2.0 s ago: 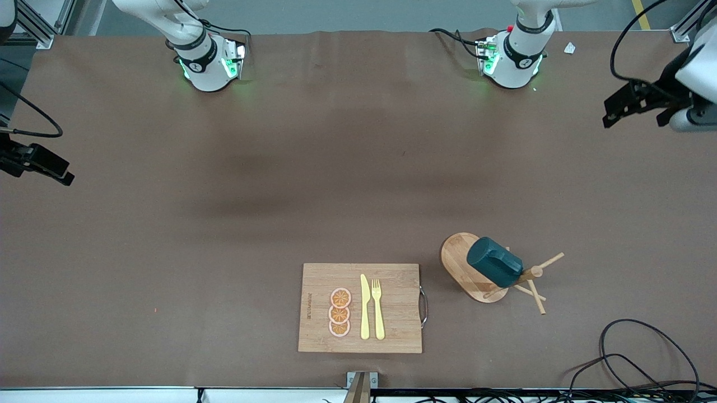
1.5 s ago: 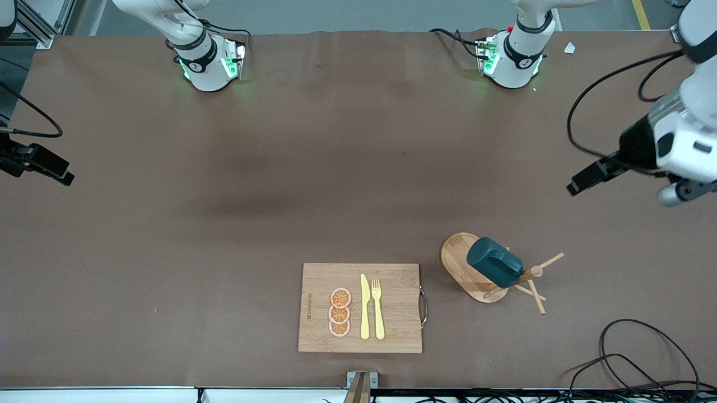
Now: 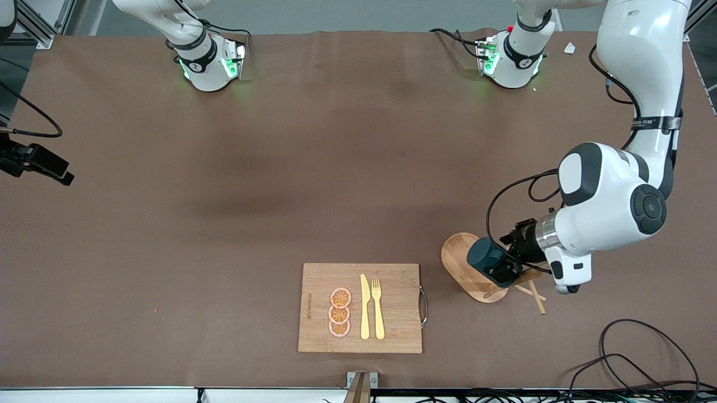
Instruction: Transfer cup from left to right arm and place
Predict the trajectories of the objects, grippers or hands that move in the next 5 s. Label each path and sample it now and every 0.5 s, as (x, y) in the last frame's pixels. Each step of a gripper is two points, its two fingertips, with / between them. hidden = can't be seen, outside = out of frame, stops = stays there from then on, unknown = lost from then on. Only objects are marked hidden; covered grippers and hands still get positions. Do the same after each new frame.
dark teal cup: (495, 262) (468, 252) (441, 243) (405, 230) (362, 214) (337, 207) (330, 195) stops
robot's left gripper: (487, 272)/(502, 243) (486, 274)/(498, 249) (447, 261)/(465, 239) (376, 225)/(403, 210) (344, 213)/(369, 202) (324, 207)/(349, 201) (317, 195)/(346, 189) (314, 172)/(342, 163) (315, 163)/(348, 149) (422, 205)/(462, 187) (542, 208)/(586, 194)
robot's right gripper: (23, 173)/(69, 181) (23, 173)/(69, 181) (23, 173)/(69, 181) (23, 173)/(69, 181) (23, 173)/(69, 181) (23, 173)/(69, 181) (23, 173)/(69, 181) (23, 173)/(69, 181) (26, 173)/(72, 180) (91, 200)/(130, 205) (197, 215)/(229, 226)

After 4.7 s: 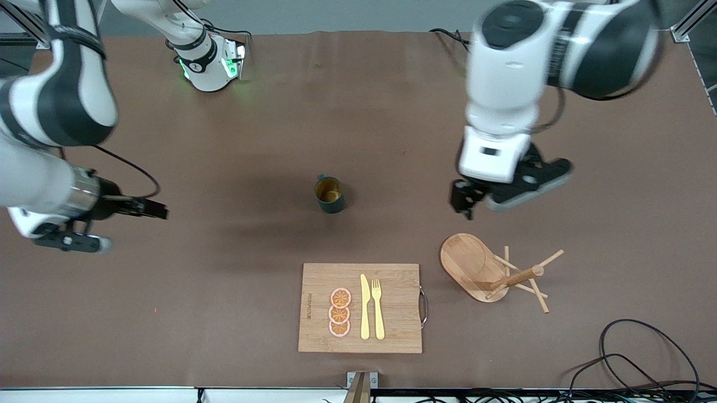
dark teal cup: (329, 194) (329, 194) hidden hidden hidden hidden hidden (178, 248) (160, 252) (166, 253) (166, 253)
robot's left gripper: (468, 216)/(509, 198) (580, 190)/(627, 181) (609, 144)/(659, 141) (592, 132)/(641, 131) (579, 136)/(627, 137) stops
robot's right gripper: (128, 209)/(164, 214) (232, 213)/(262, 227) (306, 205)/(331, 223) (323, 197)/(347, 215) (333, 192)/(353, 208) (336, 198)/(342, 203) (288, 223)/(290, 224) (173, 251)/(174, 251) (168, 254)/(170, 255) (161, 257)/(177, 259) (98, 249)/(135, 251)

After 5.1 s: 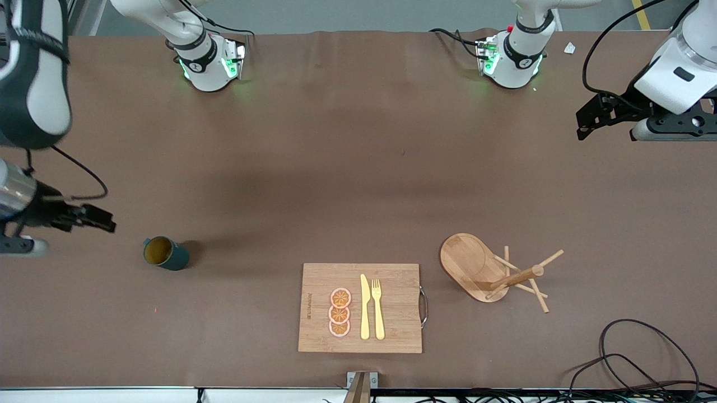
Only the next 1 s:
robot's right gripper: (74, 230)/(114, 230) (29, 191)/(77, 191) (13, 176)/(62, 176)

